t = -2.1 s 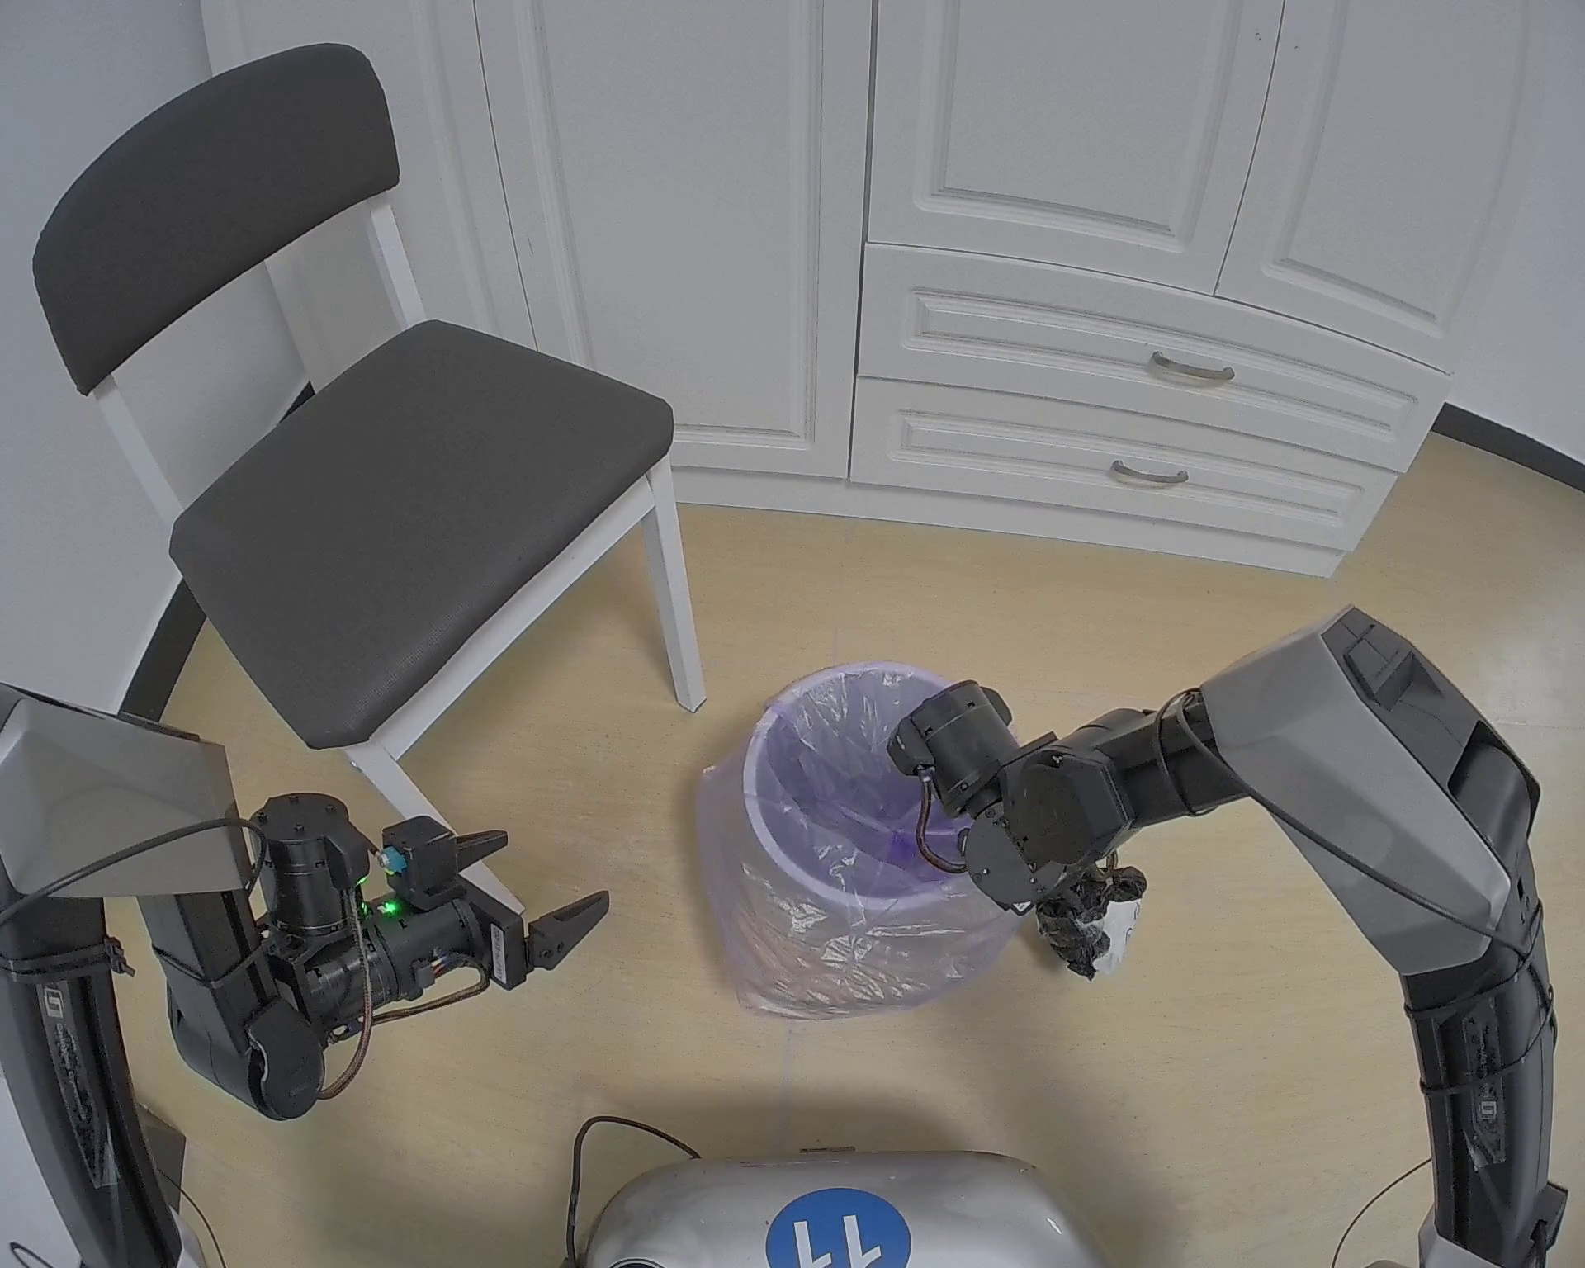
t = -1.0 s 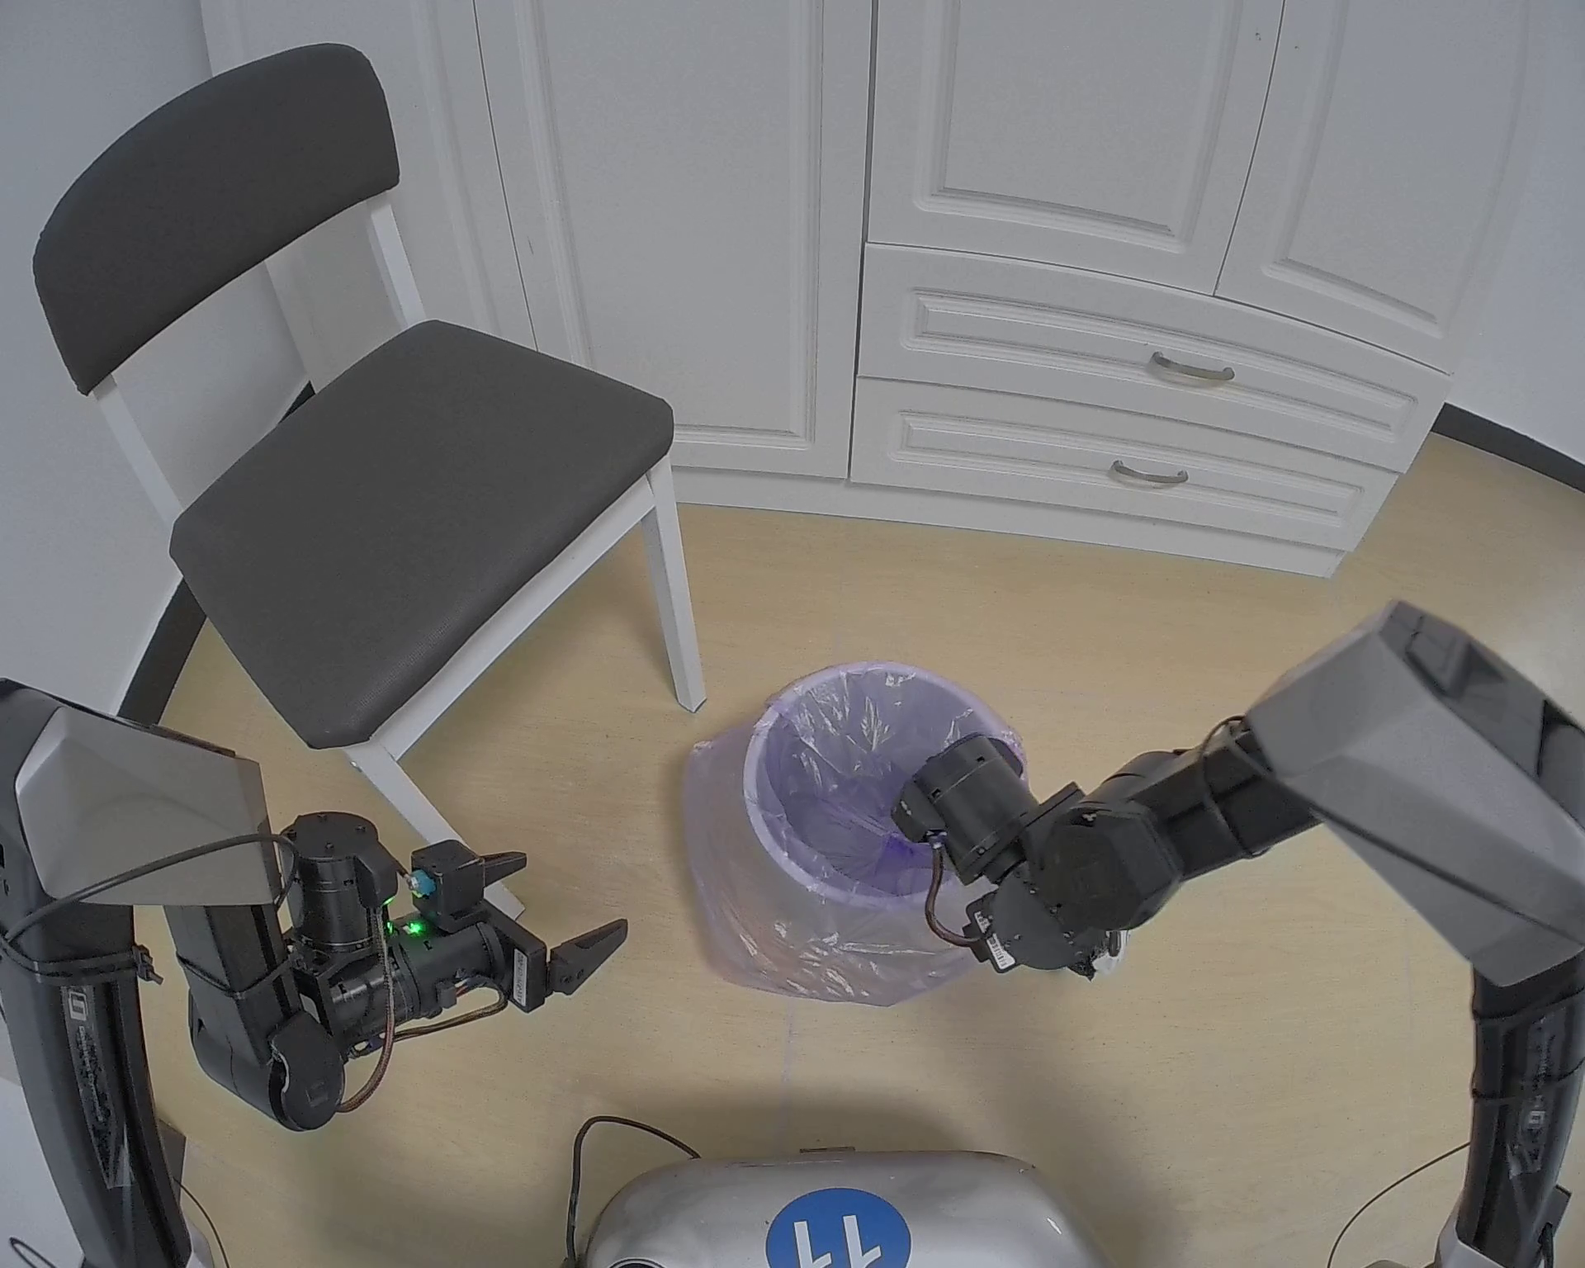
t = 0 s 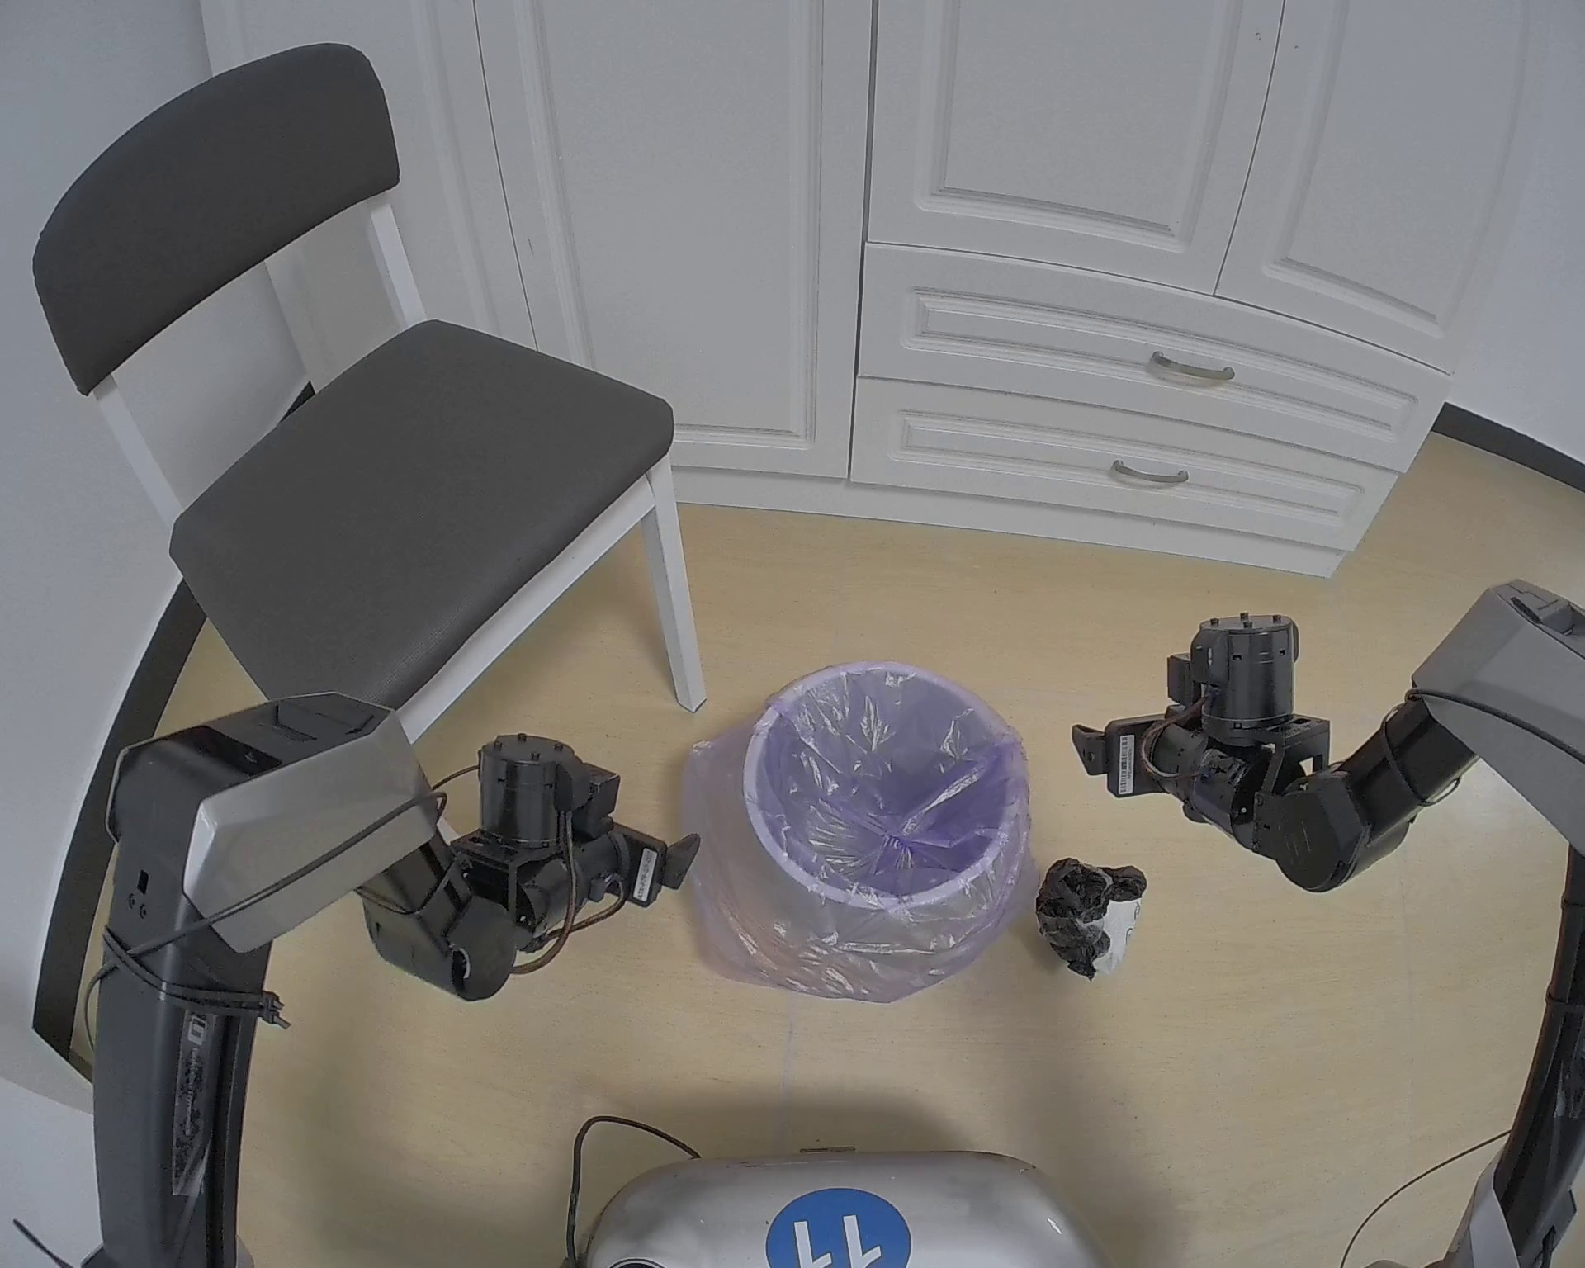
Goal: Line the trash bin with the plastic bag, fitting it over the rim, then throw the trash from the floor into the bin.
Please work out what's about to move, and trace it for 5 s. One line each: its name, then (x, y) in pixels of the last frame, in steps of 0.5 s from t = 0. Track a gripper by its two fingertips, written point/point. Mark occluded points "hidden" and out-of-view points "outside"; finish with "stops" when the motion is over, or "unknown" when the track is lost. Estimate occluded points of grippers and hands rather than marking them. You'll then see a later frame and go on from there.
robot's left gripper: (592, 795)/(693, 833) (642, 768)/(733, 802) (649, 853)/(726, 891) (615, 817)/(694, 857) (639, 839)/(695, 911) (710, 802)/(751, 856) (740, 862)/(743, 866) (731, 846)/(750, 867) (713, 819)/(767, 891) (730, 803)/(783, 877) (743, 814)/(795, 888)
robot's right gripper: (1085, 731)/(1191, 716) (1100, 739)/(1200, 726) (1081, 781)/(1177, 766) (1081, 799)/(1177, 783) (1081, 812)/(1176, 791) (1079, 815)/(1174, 794) (1078, 823)/(1172, 802) (1077, 832)/(1172, 808) (1121, 765)/(1223, 705) (1170, 772)/(1282, 664) (1173, 803)/(1290, 670)

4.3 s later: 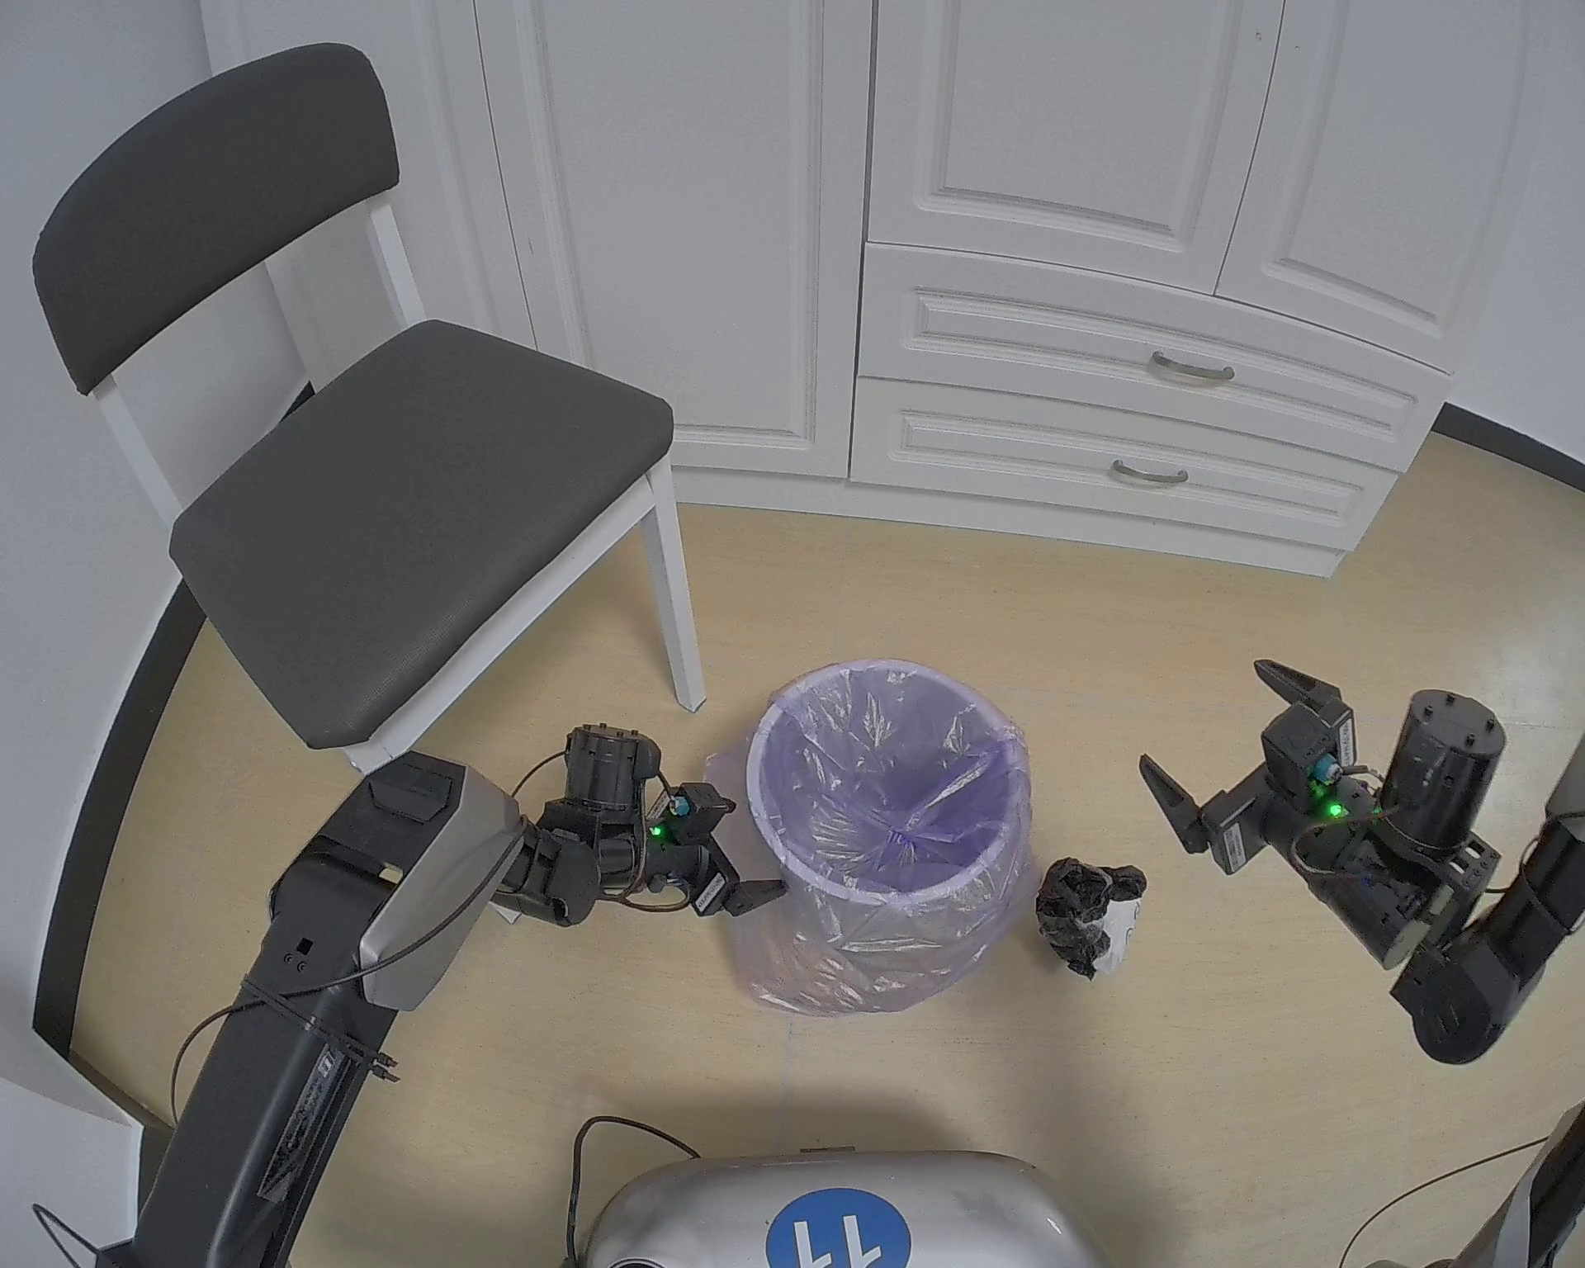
translucent purple plastic bag: (869, 835) (871, 833) (873, 831) (873, 830) (873, 830) (878, 829) (887, 821) (894, 815) (900, 815) (913, 809) (916, 812)
round white trash bin: (879, 812) (881, 810) (883, 808) (884, 807) (884, 807) (887, 805) (895, 799) (899, 795) (905, 793) (919, 790) (921, 790)
robot's left gripper: (729, 805)/(783, 879) (734, 812)/(787, 886) (754, 824)/(792, 879) (763, 860)/(766, 864) (708, 836)/(745, 889) (733, 777)/(785, 860) (778, 808)/(795, 834) (780, 843)/(783, 847) (786, 826)/(789, 829) (766, 787)/(828, 849) (721, 802)/(784, 865)
robot's right gripper: (1150, 762)/(1259, 671) (1175, 795)/(1291, 669) (1172, 809)/(1289, 674) (1177, 799)/(1296, 665) (1199, 758)/(1317, 639) (1202, 750)/(1317, 639) (1205, 744)/(1318, 638) (1198, 753)/(1309, 647) (1184, 761)/(1292, 659) (1189, 742)/(1294, 654) (1111, 702)/(1206, 680)

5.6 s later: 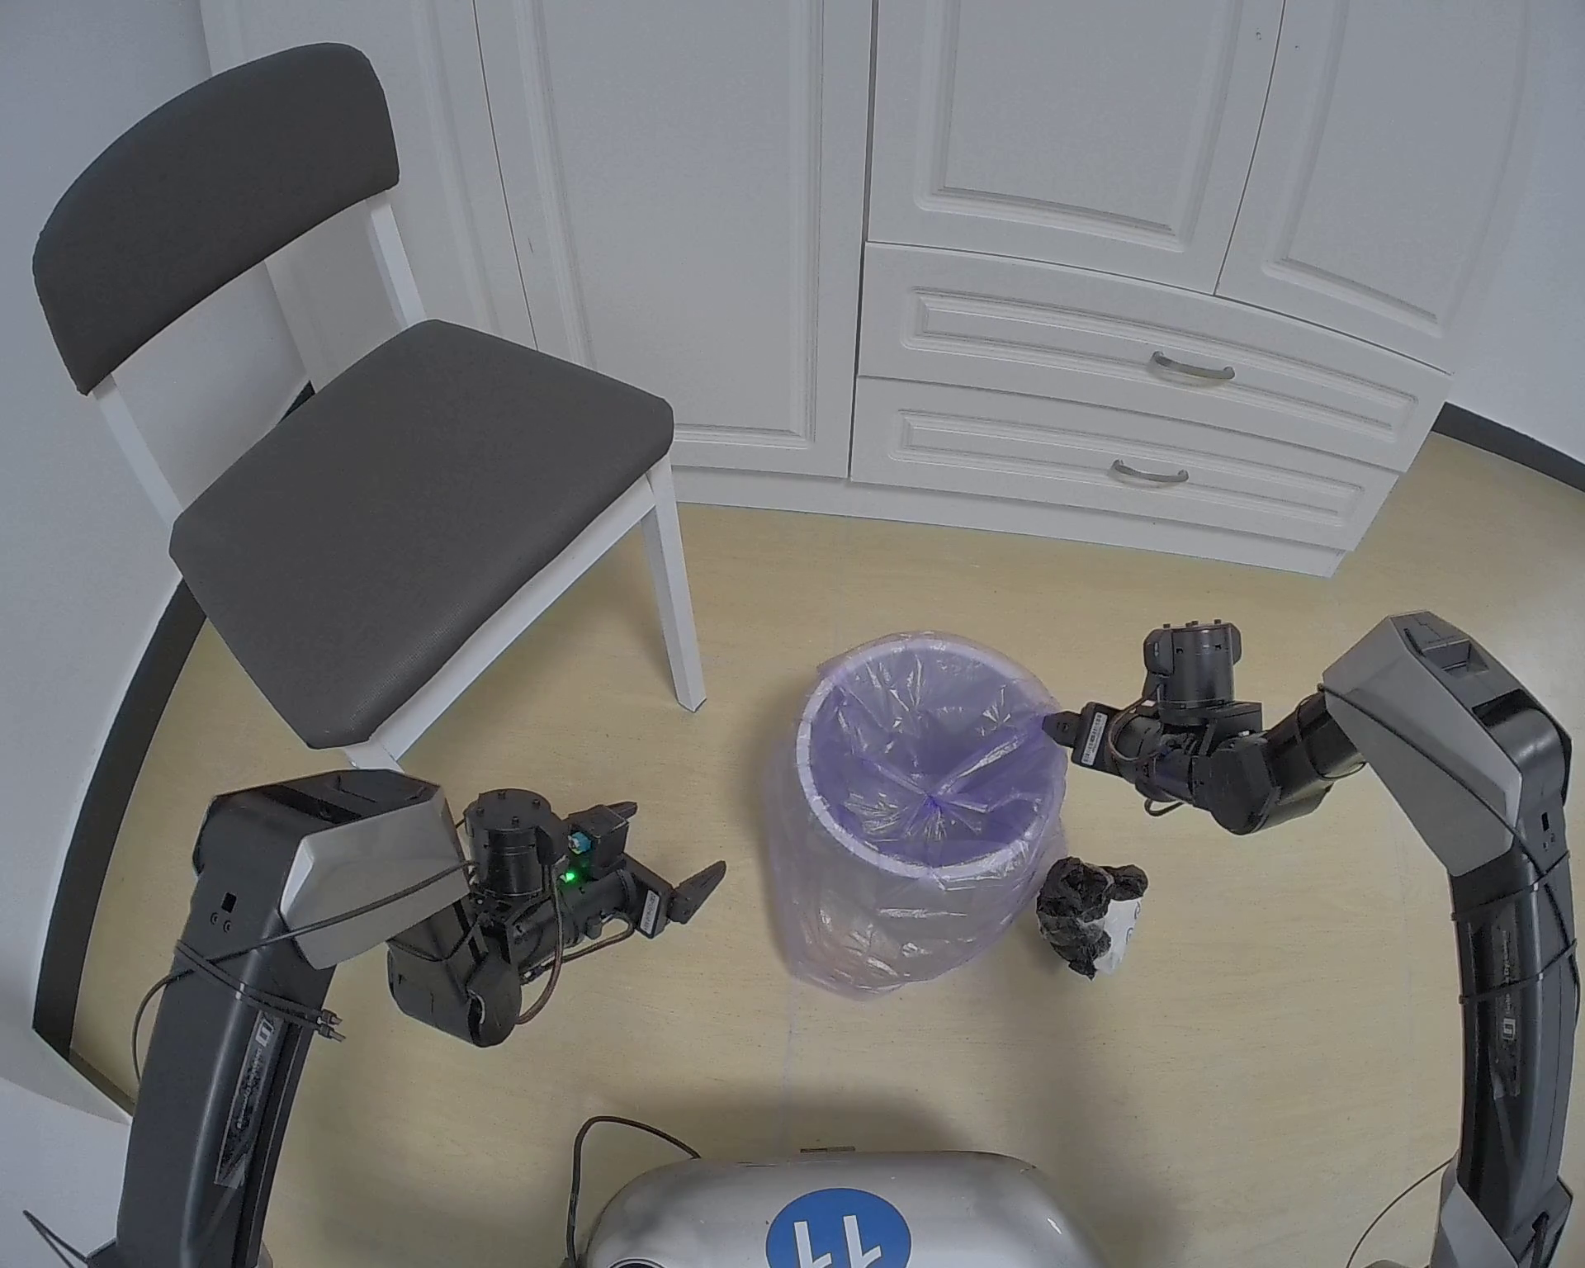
translucent purple plastic bag: (916, 812) (918, 812) (920, 813) (920, 816) (887, 825) (870, 830) (874, 830) (874, 830) (874, 830) (875, 834) (877, 854)
round white trash bin: (921, 790) (921, 793) (922, 795) (918, 796) (889, 803) (874, 807) (877, 807) (877, 807) (877, 807) (877, 812) (880, 833)
robot's left gripper: (633, 808)/(718, 863) (608, 810)/(697, 865) (598, 824)/(686, 878) (599, 829)/(687, 883) (599, 837)/(686, 891) (595, 836)/(684, 890) (664, 796)/(758, 860) (834, 730)/(843, 735) (891, 749)/(897, 753) (889, 731)/(895, 734) (814, 740)/(820, 743)
robot's right gripper: (1052, 725)/(1138, 750) (1047, 739)/(1127, 773) (1079, 709)/(1154, 751) (1064, 757)/(1138, 794) (1007, 789)/(1087, 821) (1021, 765)/(1106, 795) (1012, 720)/(1107, 748) (1078, 656)/(1178, 670) (1158, 633)/(1256, 634) (1177, 643)/(1274, 639) (1180, 648)/(1278, 642)

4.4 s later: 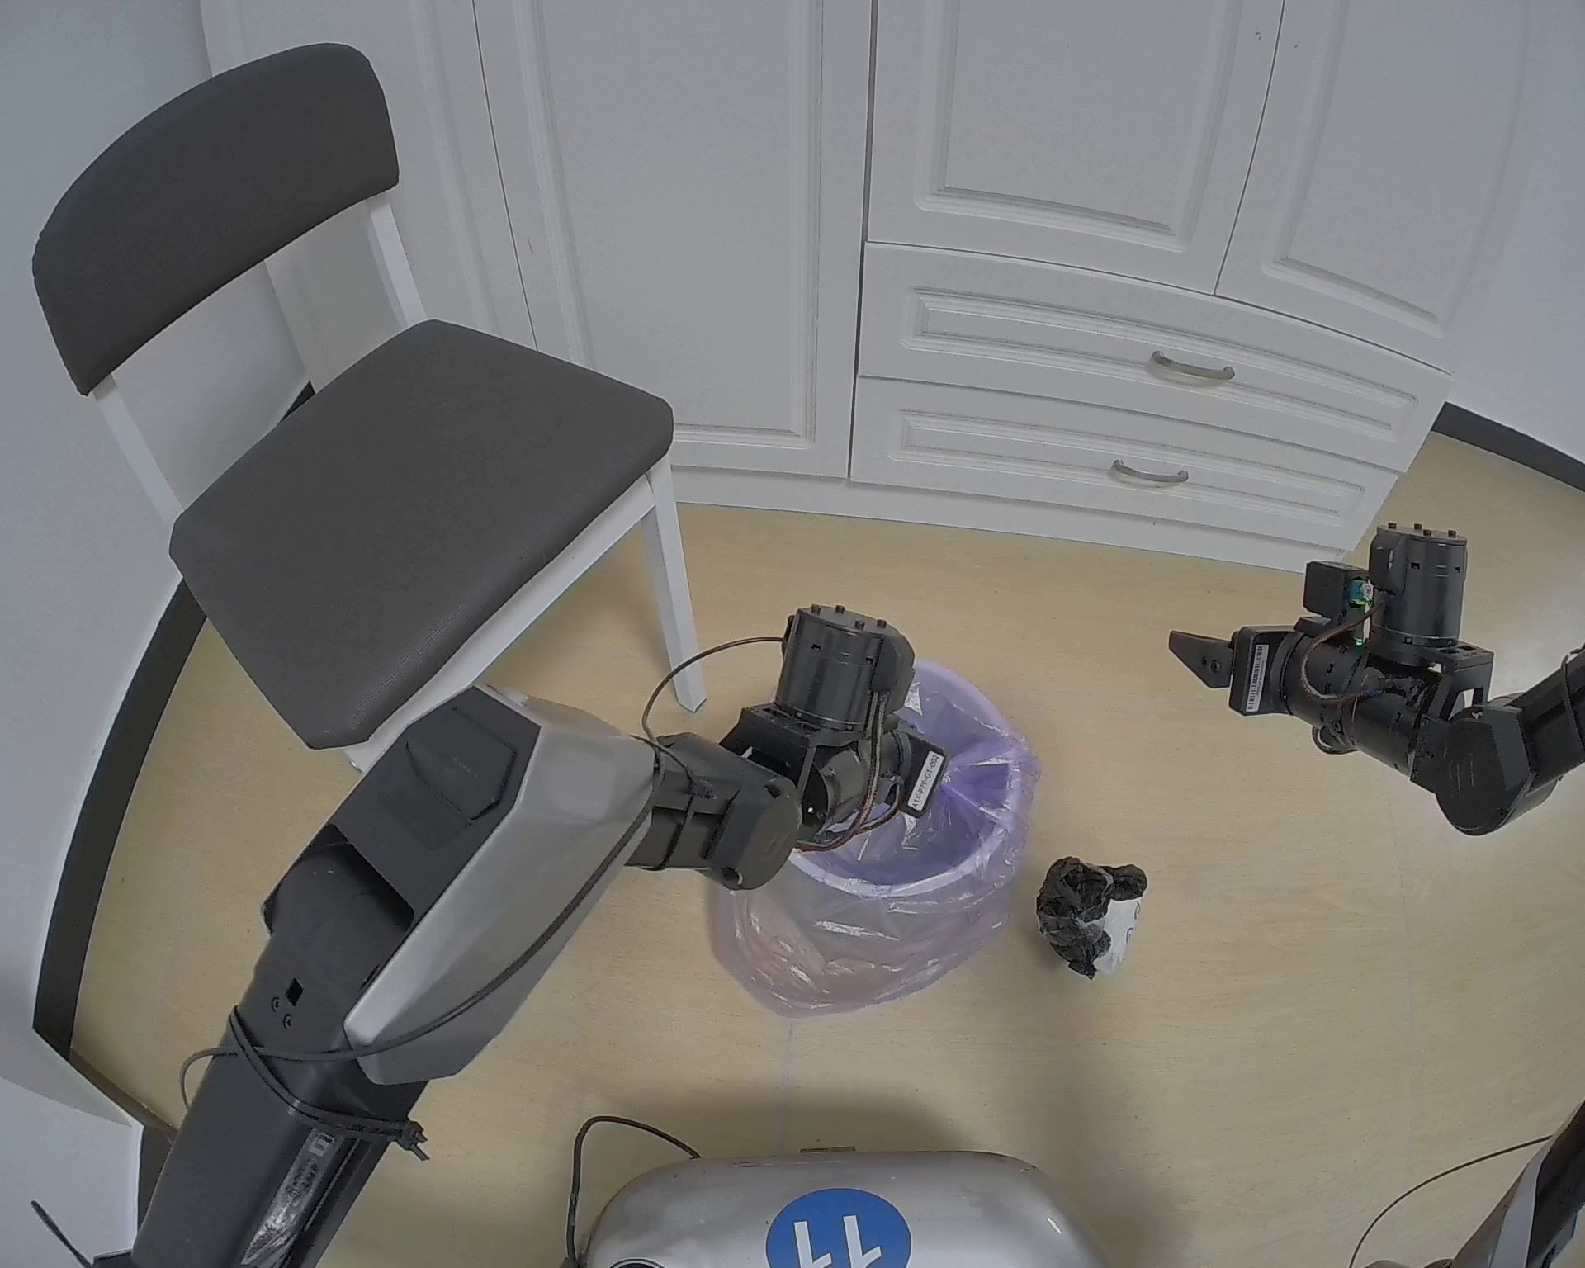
translucent purple plastic bag: (874, 830) (876, 850) (878, 871) (879, 882) (879, 884) (880, 884) (882, 883) (882, 879) (884, 875) (881, 855) (877, 834)
round white trash bin: (877, 807) (880, 829) (883, 851) (884, 862) (884, 864) (884, 865) (884, 865) (884, 861) (884, 855) (881, 833) (877, 810)
crumpled black and white trash: (1090, 916) (1093, 936) (1096, 956) (1097, 966) (1097, 968) (1097, 968) (1097, 968) (1097, 968) (1096, 964) (1092, 942) (1090, 921)
robot's left gripper: (898, 726)/(904, 729) (834, 751)/(841, 754) (769, 764)/(776, 767) (852, 749)/(859, 751) (894, 806)/(901, 809) (903, 840)/(909, 842) (876, 906)/(881, 908) (871, 851)/(877, 853) (862, 831)/(869, 834) (839, 782)/(846, 785) (799, 820)/(807, 823)
robot's right gripper: (1177, 641)/(1274, 637) (1178, 648)/(1276, 643) (1191, 646)/(1289, 639) (1195, 659)/(1293, 648) (1203, 661)/(1301, 650) (1221, 649)/(1317, 641) (1218, 678)/(1310, 665) (1198, 744)/(1286, 729) (1190, 803)/(1270, 792) (1179, 831)/(1256, 822) (1087, 873)/(1166, 858)

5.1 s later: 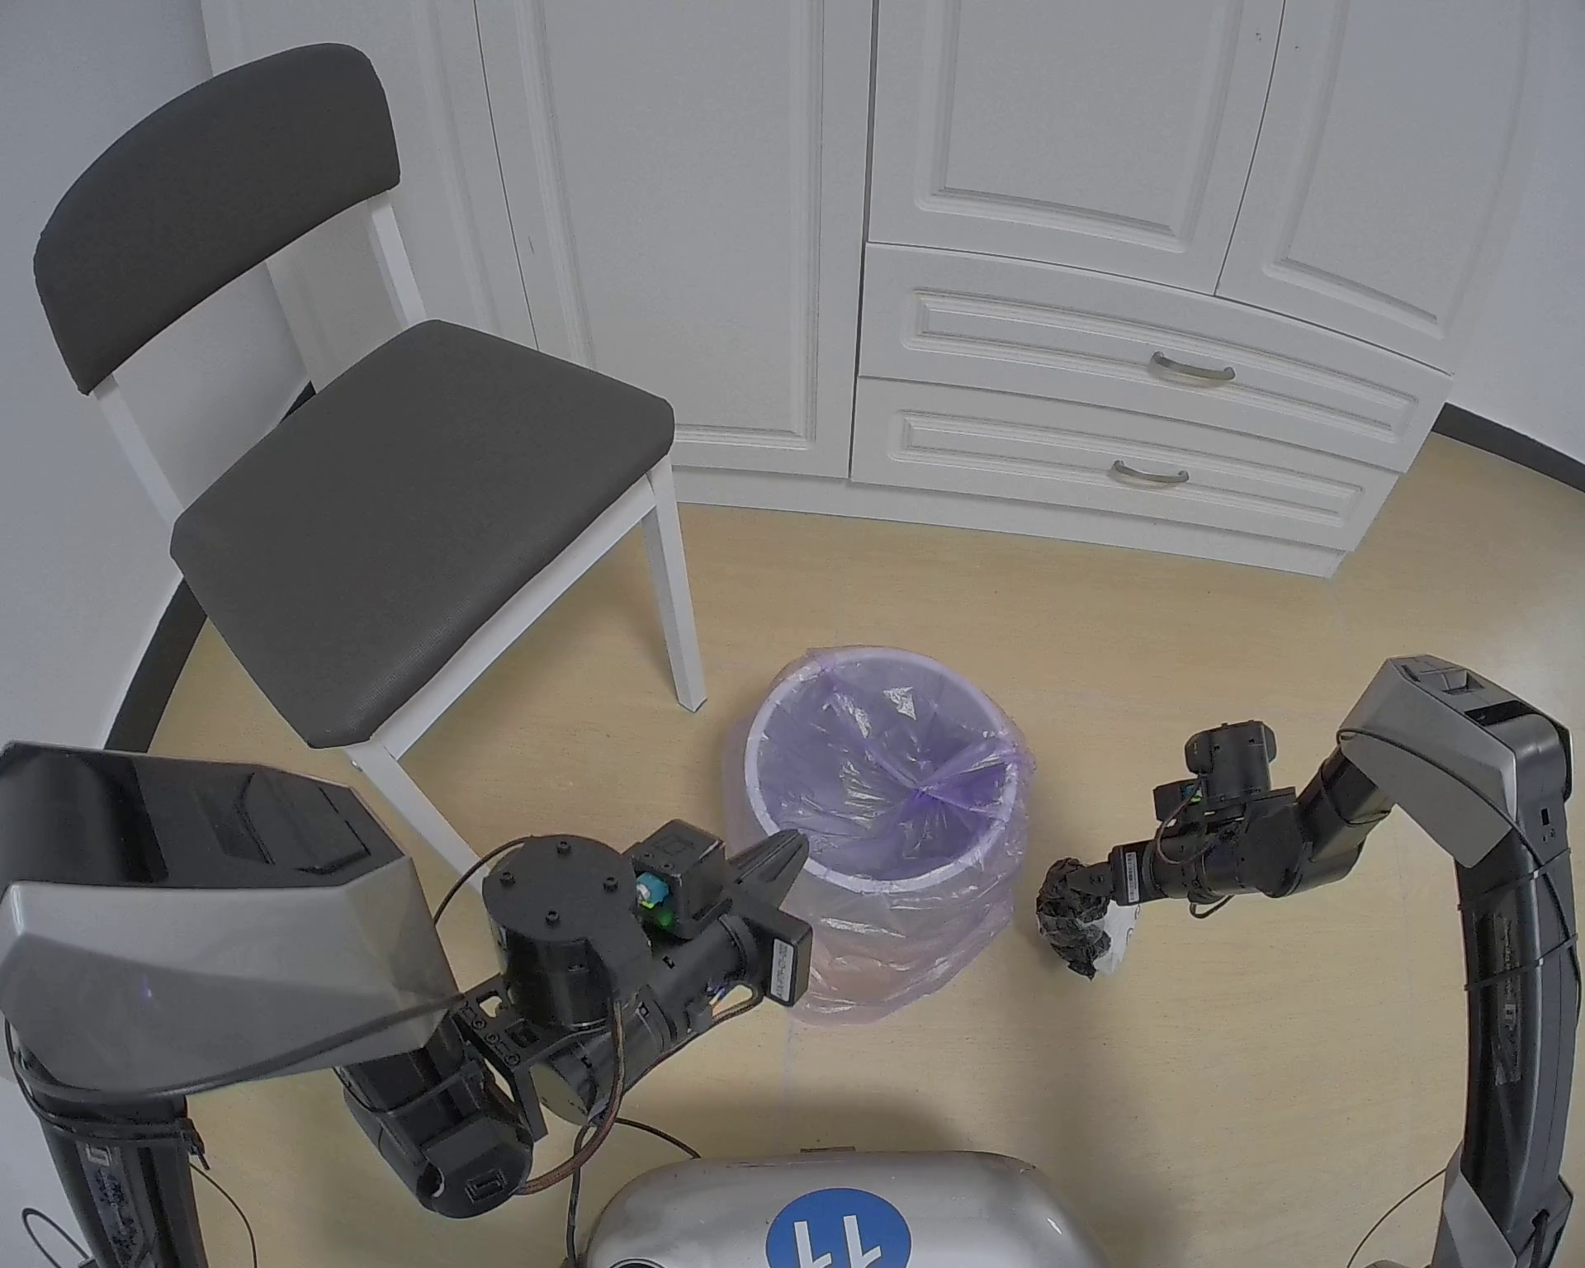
crumpled black and white trash: (1090, 916) (1120, 877) (1150, 838) (1156, 797) (1064, 746) (973, 694) (883, 717) (848, 759) (839, 778) stops
robot's left gripper: (792, 840)/(800, 843) (765, 877)/(773, 880) (728, 827)/(737, 830) (653, 717)/(663, 720) (592, 635)/(602, 638) (454, 552)/(464, 554) (314, 488)/(323, 490) (281, 472)/(290, 474) stops
robot's right gripper: (1077, 880)/(1156, 864) (1083, 892)/(1128, 885) (1128, 864)/(1132, 862) (1256, 737)/(1260, 735) (1233, 630)/(1238, 628) (1054, 564)/(1060, 564) (919, 639)/(924, 639) (891, 692)/(896, 692) (894, 714)/(899, 714) (867, 729)/(873, 728) (888, 737)/(893, 737)

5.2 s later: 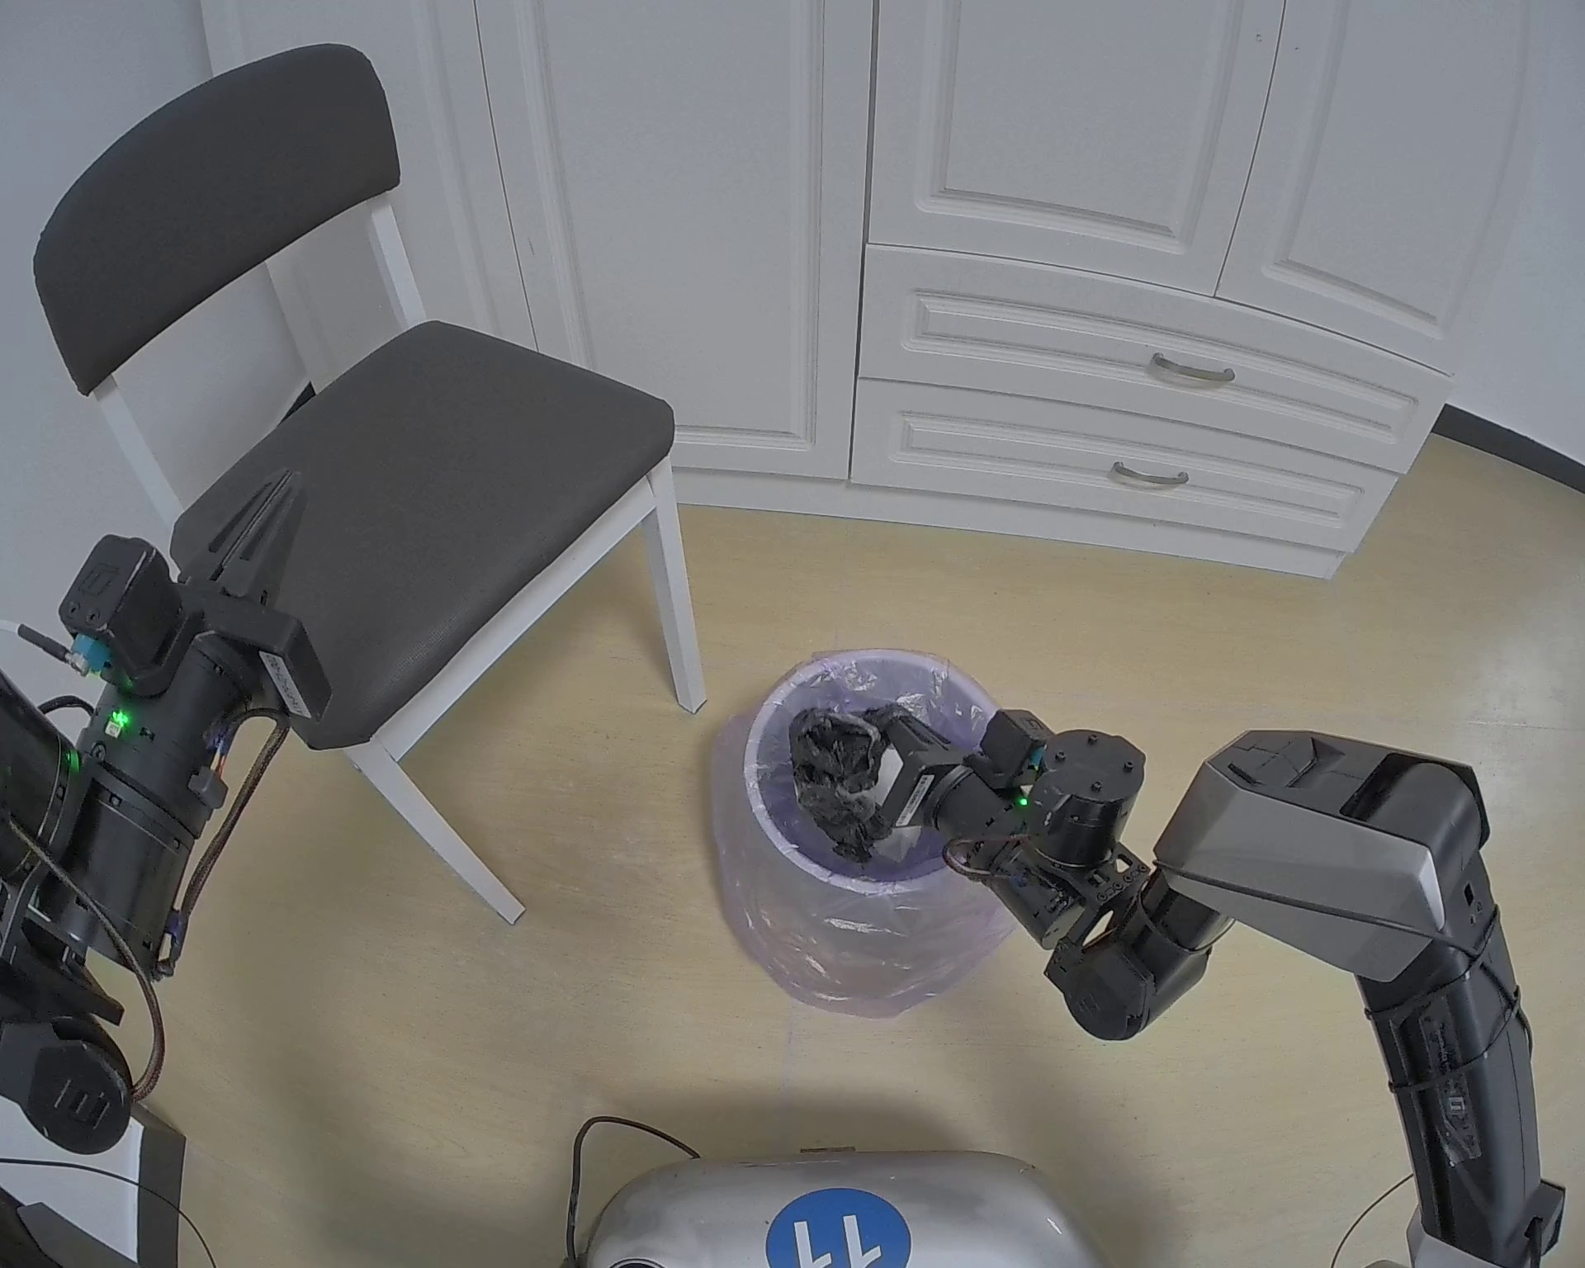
translucent purple plastic bag: (867, 830) (867, 828) (867, 826) (868, 820) (871, 816) (874, 815) (874, 810) (879, 800) stops
crumpled black and white trash: (849, 780) (855, 783) (860, 786) (875, 785) (886, 783) (892, 780) (896, 788) (894, 810) (880, 817) (865, 823) (858, 827)
robot's left gripper: (285, 484)/(294, 486) (286, 487)/(296, 489) (285, 490)/(294, 492) (292, 504)/(301, 506) (299, 514)/(308, 516) (305, 520)/(314, 522) (305, 519)/(314, 521) (307, 525)/(316, 527) (323, 539)/(332, 541) (325, 540)/(334, 543) (343, 555)/(352, 558)
robot's right gripper: (893, 714)/(898, 714) (920, 677)/(925, 677) (896, 755)/(901, 754) (931, 733)/(936, 732) (940, 741)/(945, 741) (961, 743)/(966, 743) (967, 764)/(972, 763) (959, 786)/(964, 786) (957, 785)/(962, 784) (913, 753)/(1017, 749) (928, 704)/(1038, 703)

